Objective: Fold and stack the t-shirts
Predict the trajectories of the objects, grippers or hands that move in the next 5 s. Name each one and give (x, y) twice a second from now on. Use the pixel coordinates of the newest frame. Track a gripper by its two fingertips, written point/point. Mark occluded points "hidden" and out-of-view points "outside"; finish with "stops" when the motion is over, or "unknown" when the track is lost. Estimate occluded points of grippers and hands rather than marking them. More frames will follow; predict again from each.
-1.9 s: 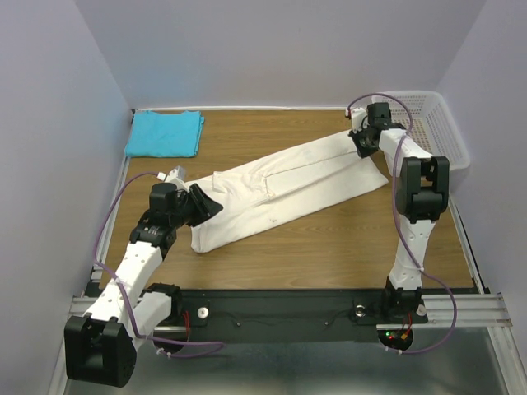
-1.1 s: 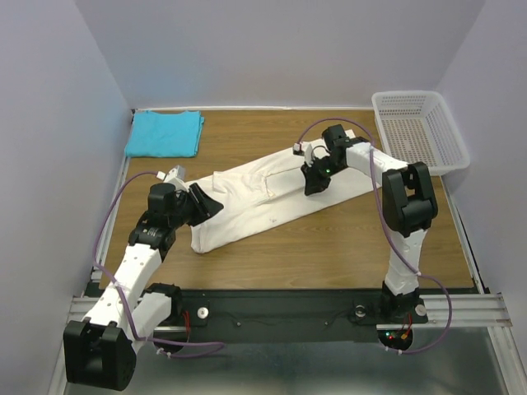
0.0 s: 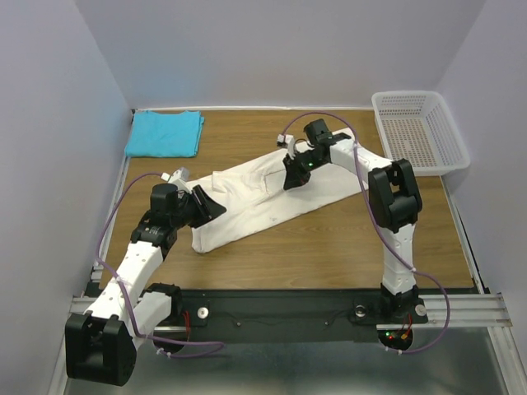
robot's left gripper: (216, 213)/(225, 209) (216, 213)/(225, 209) (216, 212)/(225, 208) (209, 218)/(218, 211) (197, 241)/(206, 232) (192, 247)/(201, 240) (193, 241)/(204, 235) (199, 251)/(209, 244) (203, 249)/(204, 248) (199, 241)/(199, 241) (192, 245)/(192, 245)
robot's right gripper: (284, 189)/(284, 189) (266, 198)/(266, 198) (266, 190)/(266, 190) (280, 168)/(283, 164) (337, 193)/(341, 190) (363, 195)/(369, 193) (370, 193)/(376, 191) (373, 191)/(382, 190) (372, 188)/(382, 188) (373, 185)/(382, 184) (373, 184)/(383, 183)

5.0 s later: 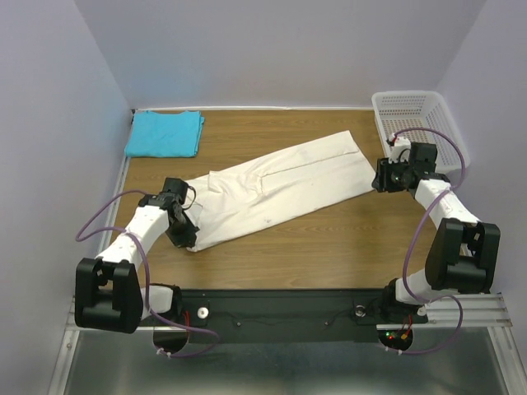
white t-shirt: (278, 189) (274, 192) (274, 192) (274, 192) (274, 192) (274, 192) (277, 198) (295, 216) stops
robot's left gripper: (192, 245)/(192, 245) (184, 250)/(189, 246) (174, 222)/(193, 203) (177, 211)/(196, 196) (177, 211)/(196, 197) (179, 211)/(198, 197) (179, 211)/(199, 198) (189, 207)/(206, 195) (197, 178)/(211, 172) (199, 177)/(211, 175) (208, 176)/(208, 176)
robot's right gripper: (373, 184)/(383, 183) (373, 184)/(382, 183) (374, 185)/(386, 185) (366, 206)/(374, 191) (369, 199)/(367, 185) (367, 192)/(366, 188) (373, 206)/(373, 206) (392, 256)/(391, 254) (369, 214)/(374, 201) (355, 215)/(362, 205) (353, 212)/(360, 202)

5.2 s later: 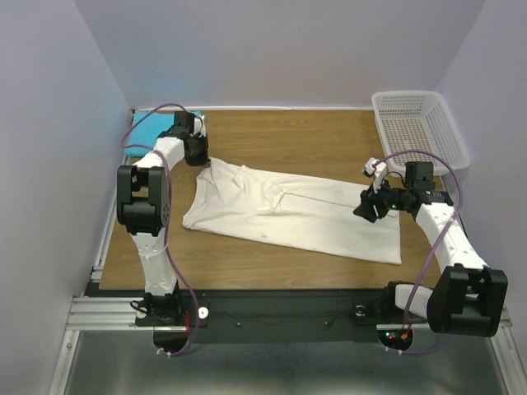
white t-shirt: (294, 211) (296, 196) (297, 196) (297, 196) (297, 196) (297, 196) (297, 196) (298, 196) (304, 193) (316, 188) (319, 188)
robot's left gripper: (210, 165)/(210, 165) (228, 131)/(228, 131) (227, 110)/(242, 108) (181, 119)/(202, 116) (182, 185)/(200, 179) (187, 192)/(205, 185) (187, 192)/(205, 186) (189, 194)/(206, 187) (190, 197)/(208, 191) (197, 198)/(213, 191) (230, 188)/(241, 181)
robot's right gripper: (353, 211)/(360, 202) (353, 208)/(361, 199) (354, 207)/(362, 198) (348, 181)/(356, 174) (286, 138)/(296, 136) (284, 147)/(294, 147) (284, 154)/(291, 153) (289, 157)/(290, 157) (302, 153)/(302, 153) (323, 147)/(324, 148) (328, 135)/(343, 129)

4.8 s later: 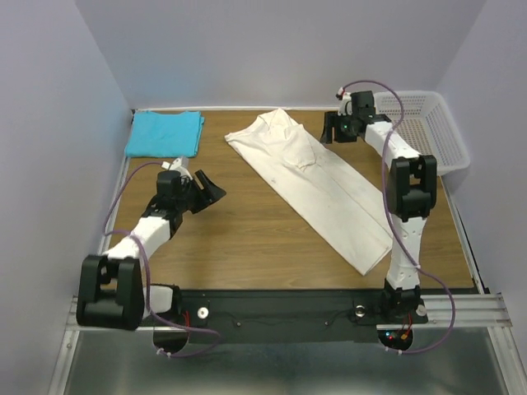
white t-shirt: (319, 188) (319, 188) (305, 184) (291, 180) (284, 179) (284, 179) (284, 179) (285, 179) (300, 194) stops
robot's left gripper: (212, 198)/(225, 191) (239, 168)/(249, 160) (241, 154)/(241, 154) (215, 144)/(215, 144) (211, 144)/(219, 140) (210, 171)/(222, 168) (220, 200)/(230, 198) (225, 208)/(235, 206) (252, 226)/(262, 228) (297, 261)/(303, 277) (308, 269)/(311, 286)
robot's right gripper: (321, 141)/(336, 140) (334, 159)/(349, 149) (348, 162)/(364, 153) (351, 162)/(366, 153) (351, 168)/(366, 157) (349, 196)/(362, 190) (350, 207)/(358, 204) (359, 210)/(359, 210) (369, 232)/(381, 226) (373, 218)/(381, 199) (371, 228)/(371, 211)

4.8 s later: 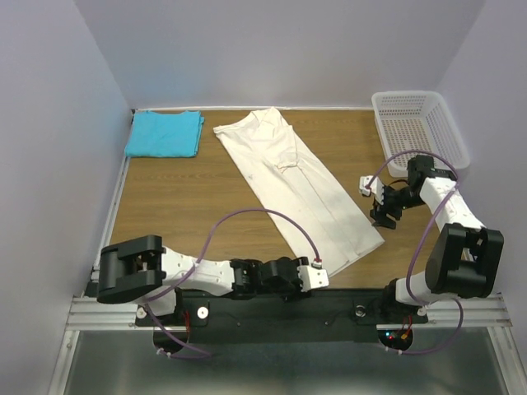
white t-shirt: (300, 194) (300, 194) (300, 194) (300, 194) (300, 194) (300, 195) (299, 197) (298, 198) (297, 196) (293, 187) (289, 178)
robot's left gripper: (304, 272)/(307, 289) (317, 267)/(319, 283) (319, 272)/(320, 288) (334, 270)/(337, 286) (332, 265)/(336, 276) (333, 269)/(333, 269) (333, 274)/(333, 274) (330, 274)/(330, 274) (330, 274)/(330, 274) (327, 249)/(327, 249) (301, 216)/(301, 216)
robot's right gripper: (371, 225)/(372, 207) (372, 229)/(372, 212) (374, 232)/(374, 215) (375, 232)/(375, 216) (378, 232)/(379, 217) (376, 247)/(375, 229) (372, 262)/(368, 244) (370, 258)/(367, 248) (367, 252)/(367, 252) (366, 226)/(366, 226) (342, 190)/(342, 190)

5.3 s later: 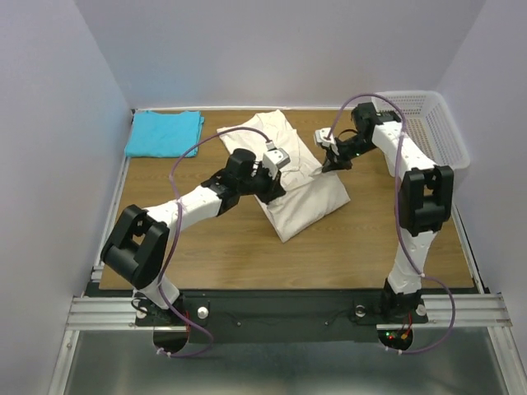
white t-shirt: (287, 174) (286, 171) (285, 168) (285, 166) (285, 164) (283, 162) (282, 158) stops
robot's left gripper: (285, 192)/(285, 192) (267, 176)/(267, 176) (266, 171)/(266, 171) (264, 169)/(264, 169) (265, 164)/(265, 164) (263, 164)/(263, 164) (262, 161)/(262, 161) (260, 152)/(260, 152) (258, 155)/(258, 155) (254, 155)/(257, 156) (233, 139)/(241, 140)
robot's right gripper: (322, 171)/(322, 171) (304, 159)/(304, 159) (304, 154)/(304, 154) (303, 152)/(303, 152) (302, 150)/(302, 150) (300, 147)/(300, 147) (298, 142)/(298, 142) (294, 133)/(294, 133) (292, 137)/(292, 137) (290, 138)/(293, 134) (296, 131)/(308, 124)

